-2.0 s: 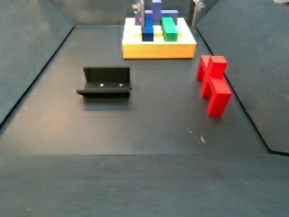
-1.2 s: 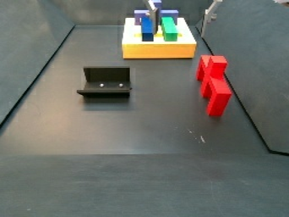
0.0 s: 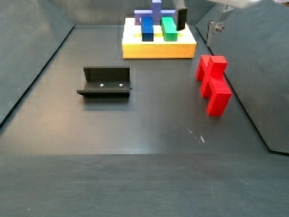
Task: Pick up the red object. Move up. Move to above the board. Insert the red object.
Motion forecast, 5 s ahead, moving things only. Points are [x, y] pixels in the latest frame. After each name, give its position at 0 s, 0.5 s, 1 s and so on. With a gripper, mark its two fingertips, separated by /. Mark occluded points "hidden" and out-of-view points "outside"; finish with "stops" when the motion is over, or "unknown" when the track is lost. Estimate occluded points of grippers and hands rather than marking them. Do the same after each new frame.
gripper: [180, 29]/[208, 42] [187, 34]/[201, 51] [199, 42]/[209, 60] [207, 53]/[216, 71] [212, 55]/[221, 73] [214, 58]/[223, 77] [211, 59]/[220, 78] [211, 59]/[219, 77] [212, 62]/[216, 70] [208, 61]/[212, 69] [209, 62]/[212, 70]

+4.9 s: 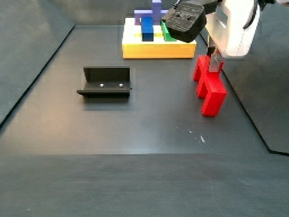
red three-legged block: [210, 84] [218, 57] [226, 30] [235, 2] hidden hidden hidden hidden hidden hidden [167, 3]
gripper: [208, 62]/[212, 70] [212, 57]/[215, 65] [226, 12]/[231, 18] outside outside outside outside outside outside outside outside

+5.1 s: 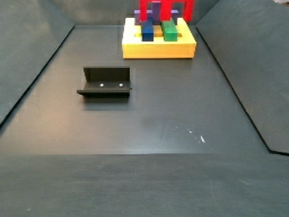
red three-legged block: [167, 3] [163, 6] [157, 9] [158, 11] stops

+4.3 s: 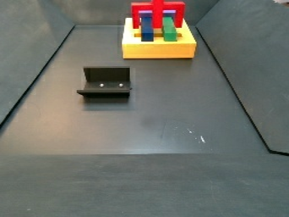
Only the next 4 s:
red three-legged block: [157, 11] [158, 12] [160, 12] [160, 13] [158, 17] [158, 20] [159, 21] [159, 22] [159, 24]
gripper: outside outside outside outside [151, 4]/[163, 3] [150, 7]/[162, 7] [152, 9]/[164, 8] stops

